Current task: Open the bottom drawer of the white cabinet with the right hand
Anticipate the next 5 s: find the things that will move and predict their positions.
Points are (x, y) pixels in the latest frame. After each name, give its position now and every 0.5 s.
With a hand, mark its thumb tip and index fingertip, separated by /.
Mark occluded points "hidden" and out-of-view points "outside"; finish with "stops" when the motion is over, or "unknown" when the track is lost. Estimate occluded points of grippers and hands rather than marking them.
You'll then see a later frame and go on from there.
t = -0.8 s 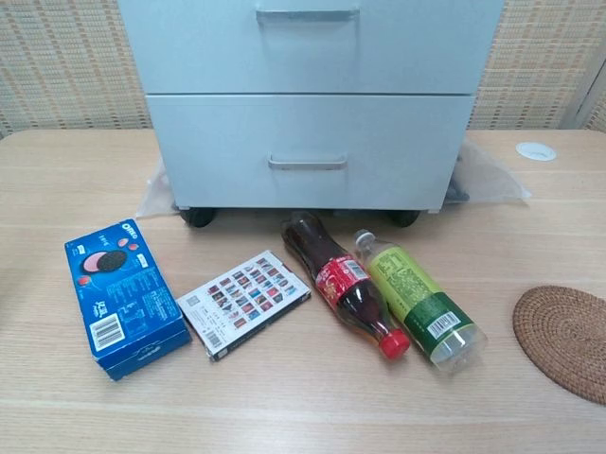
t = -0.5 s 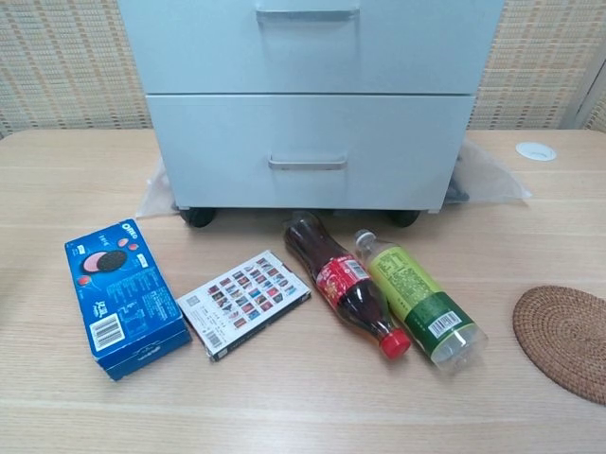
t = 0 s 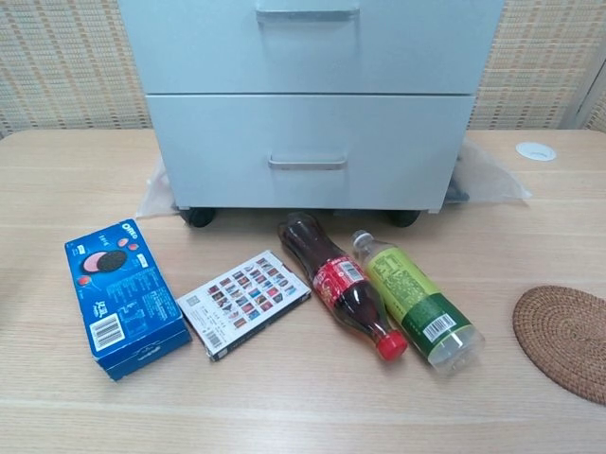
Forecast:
white drawer with metal handle: (309, 151) (309, 151) (309, 151) (309, 151) (309, 151) (309, 152) (309, 154) (309, 160) (309, 171) (309, 182) (309, 194)
five-fingered robot hand: outside (556, 187)/(494, 117) (474, 186)/(419, 134) (404, 186)/(355, 149) (381, 188)/(337, 155) (370, 192)/(328, 161) (368, 200)/(327, 165) (371, 214)/(327, 178) (381, 236)/(331, 197) (394, 255)/(336, 215) (402, 279)/(337, 237)

